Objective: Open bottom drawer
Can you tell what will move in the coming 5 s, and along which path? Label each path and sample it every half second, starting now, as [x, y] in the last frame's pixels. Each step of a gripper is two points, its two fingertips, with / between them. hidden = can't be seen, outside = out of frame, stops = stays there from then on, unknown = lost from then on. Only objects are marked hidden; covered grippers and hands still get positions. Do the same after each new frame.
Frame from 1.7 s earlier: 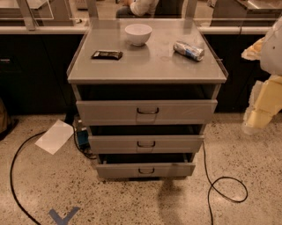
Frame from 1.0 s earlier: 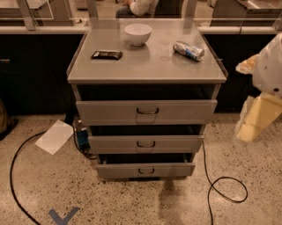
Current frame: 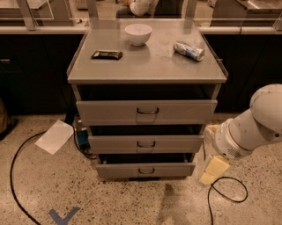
robot gripper with yellow fingers: [202, 184]/[207, 128] [193, 197]/[199, 143] [184, 210]/[191, 158] [176, 218]/[186, 169] [173, 213]/[185, 170] [168, 208]/[181, 168] [161, 203]/[172, 165] [155, 198]/[163, 162] [154, 196]/[161, 162] [154, 196]/[160, 163] [155, 197]/[161, 165]

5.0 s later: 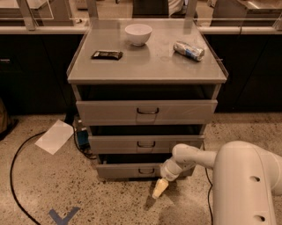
gray drawer with black handle: [146, 166] [146, 166] [146, 166] [146, 166] [146, 166] [146, 166] [146, 167] [146, 171] [146, 174] [146, 176] [146, 179]
robot gripper with yellow fingers: [155, 197]/[161, 165] [153, 198]/[160, 166] [152, 195]/[161, 164] [152, 189]/[161, 160] [152, 188]/[160, 160] [150, 190]/[158, 161] [150, 191]/[158, 162] [150, 198]/[157, 169] [149, 201]/[157, 172] [150, 205]/[157, 175] [150, 212]/[158, 182]

